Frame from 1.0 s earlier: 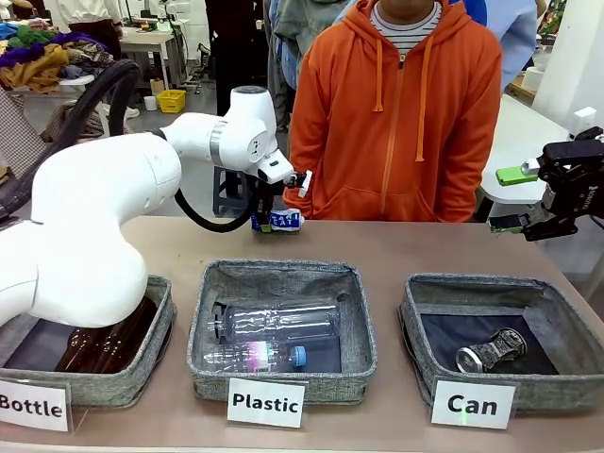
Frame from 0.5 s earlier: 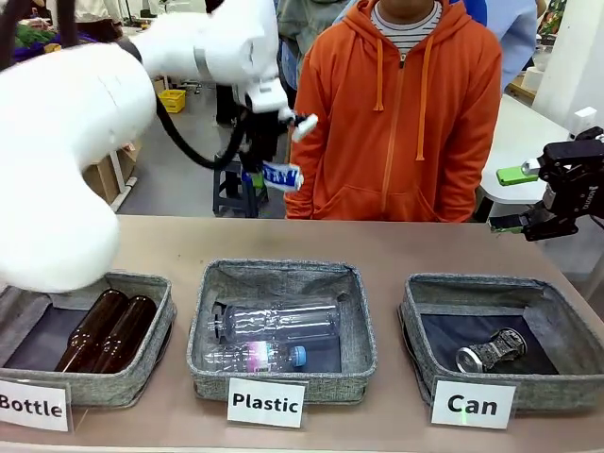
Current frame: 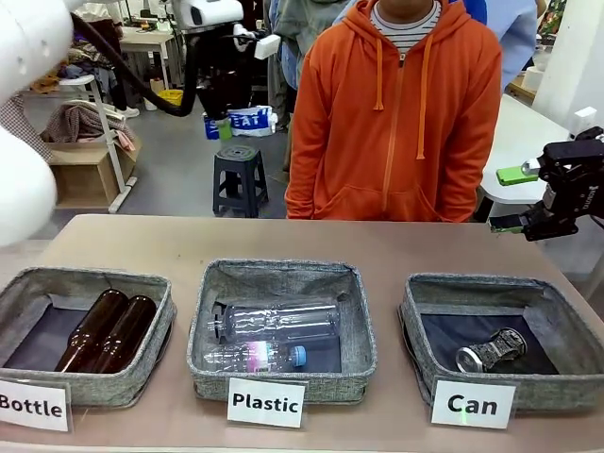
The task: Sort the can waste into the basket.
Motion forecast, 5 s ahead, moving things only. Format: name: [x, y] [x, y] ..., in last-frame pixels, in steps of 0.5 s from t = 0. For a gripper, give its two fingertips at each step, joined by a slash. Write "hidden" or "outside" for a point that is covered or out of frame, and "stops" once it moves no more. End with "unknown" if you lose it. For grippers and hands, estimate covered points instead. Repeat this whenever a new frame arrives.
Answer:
blue and white Pocari Sweat can: [240, 123] [188, 216] [169, 268] [174, 268] [229, 232] [382, 233] [500, 246] [505, 256] [492, 295] [466, 324] [461, 329]
robot's left gripper: [233, 139]/[240, 133] [153, 221]/[161, 222] [159, 287]/[168, 278] [160, 285]/[168, 279] [206, 253]/[214, 244] [342, 279]/[348, 265] [497, 277]/[493, 265] [498, 267]/[493, 255] [495, 290]/[490, 270] [486, 279]/[478, 252] [382, 172]/[371, 176]
robot's right gripper: [489, 225]/[497, 179] [489, 225]/[497, 179] [489, 225]/[497, 179] [489, 225]/[497, 179] [506, 218]/[511, 171] outside outside outside outside outside outside

